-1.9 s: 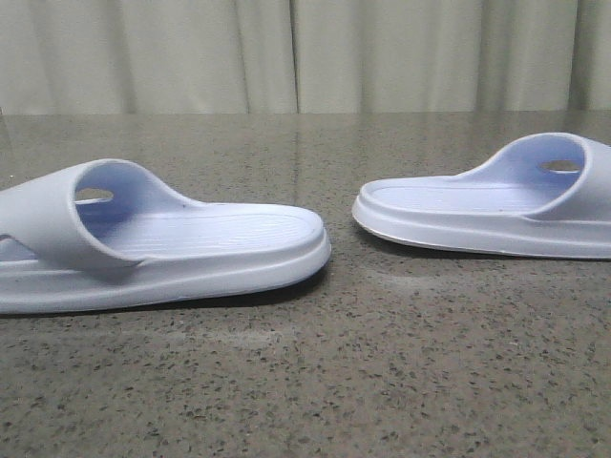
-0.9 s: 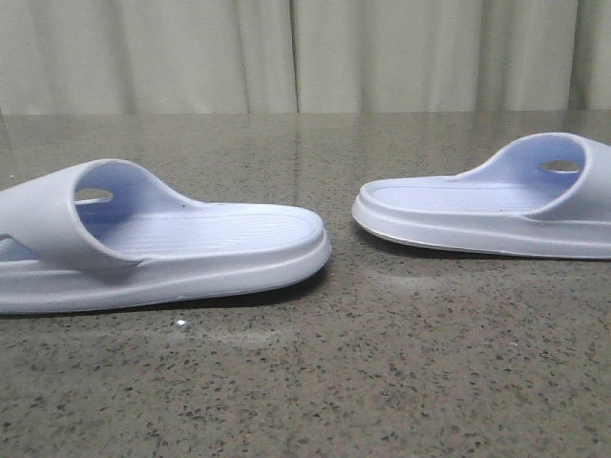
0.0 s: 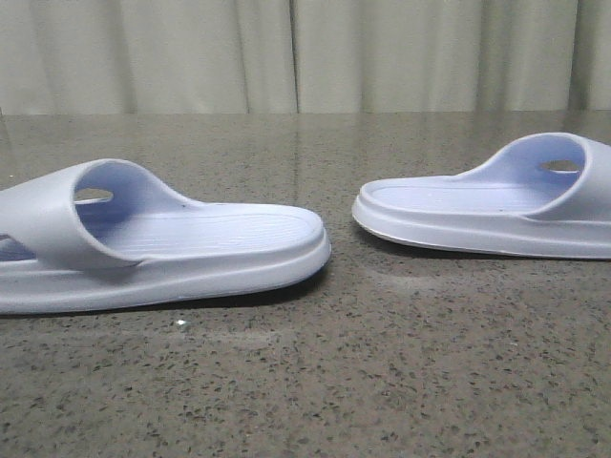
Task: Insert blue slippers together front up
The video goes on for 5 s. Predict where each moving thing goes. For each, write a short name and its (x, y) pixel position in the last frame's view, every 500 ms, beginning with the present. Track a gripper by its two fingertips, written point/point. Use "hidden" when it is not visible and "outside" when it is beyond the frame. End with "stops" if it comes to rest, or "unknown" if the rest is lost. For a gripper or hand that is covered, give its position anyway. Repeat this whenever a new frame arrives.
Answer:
pale blue slipper: (143, 246) (146, 246) (156, 245) (165, 248) (167, 248) (169, 247) (173, 209) (180, 112) (192, 8) (177, 0) (179, 3)
left gripper: outside outside (12, 191)/(0, 272) (19, 203)/(0, 280) (7, 224)/(0, 279) outside outside outside outside outside outside

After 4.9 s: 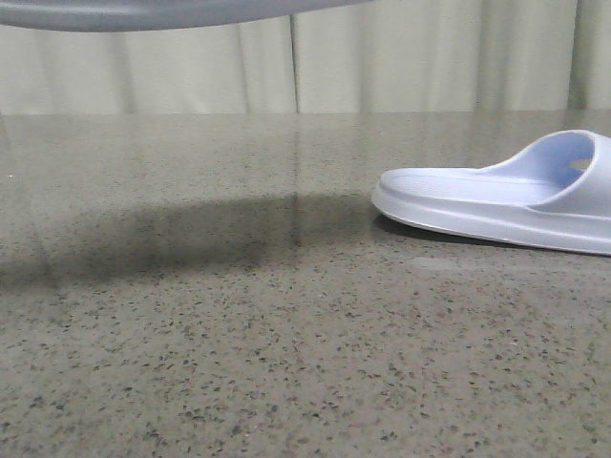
pale blue slipper: (521, 200) (521, 200) (521, 200) (521, 200) (521, 200) (521, 200) (521, 200) (517, 200) (516, 200) (511, 193) (511, 152)

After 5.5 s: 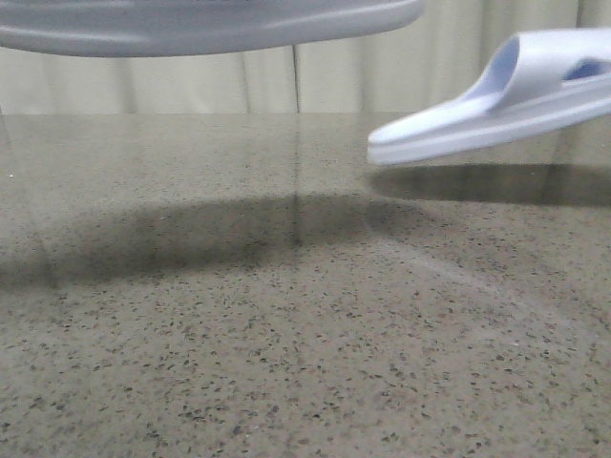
pale blue slipper: (182, 11) (192, 9) (196, 8) (200, 13) (205, 8) (209, 3) (218, 0) (231, 15) (234, 23) (239, 27) (254, 30)
pale blue slipper: (514, 98) hidden hidden hidden hidden hidden hidden (458, 2) (442, 4) (426, 7) (417, 9)
right gripper: outside outside outside outside outside outside outside outside outside (534, 9)/(539, 0) (521, 13)/(525, 0)

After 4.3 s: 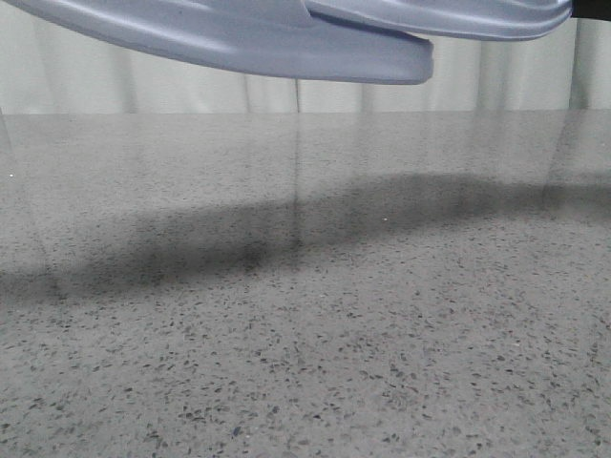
pale blue slipper: (234, 26) (249, 29) (266, 28) (285, 21) (297, 16) (298, 14) (300, 12) (293, 14) (275, 19) (261, 24) (264, 24)
pale blue slipper: (430, 6) (421, 8) (419, 8) (431, 4) (435, 2) (426, 3) (416, 3) (399, 5) (371, 9) (351, 11) (361, 8)
right gripper: (539, 8)/(544, 0) (526, 11)/(530, 0) (517, 13)/(521, 0) (515, 9)/(520, 0) (506, 6)/(511, 0) (488, 9)/(492, 0) (469, 12)/(473, 0) (448, 18)/(451, 2) (423, 30)/(423, 6) (405, 37)/(403, 8) (413, 27)/(411, 0)

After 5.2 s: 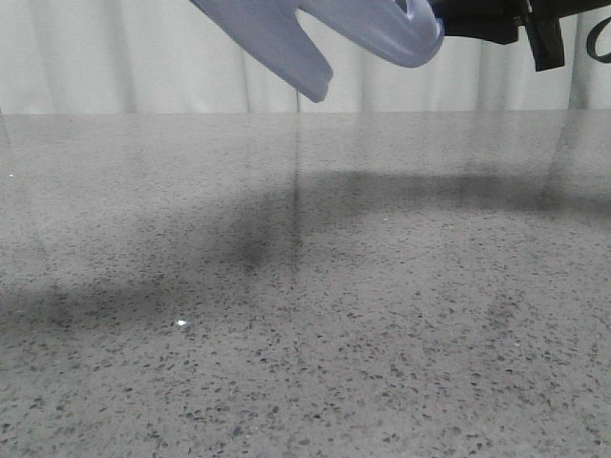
pale blue slipper: (264, 26) (277, 21) hidden (286, 10) (234, 60) (209, 123) (186, 117) (177, 126) (187, 150) (192, 159) (196, 165)
pale blue slipper: (361, 10) (376, 4) hidden hidden (382, 60) (385, 96) (348, 102) (330, 121) (337, 141) stops
left gripper: outside outside outside outside (75, 48)/(48, 95) (88, 84)/(58, 128) (75, 78)/(46, 116) (72, 90)/(45, 120) (81, 122)/(55, 148) (85, 137)/(59, 162) (87, 147)/(62, 172)
right gripper: (413, 29)/(411, 0) (435, 42)/(428, 0) outside outside outside outside outside outside outside outside outside

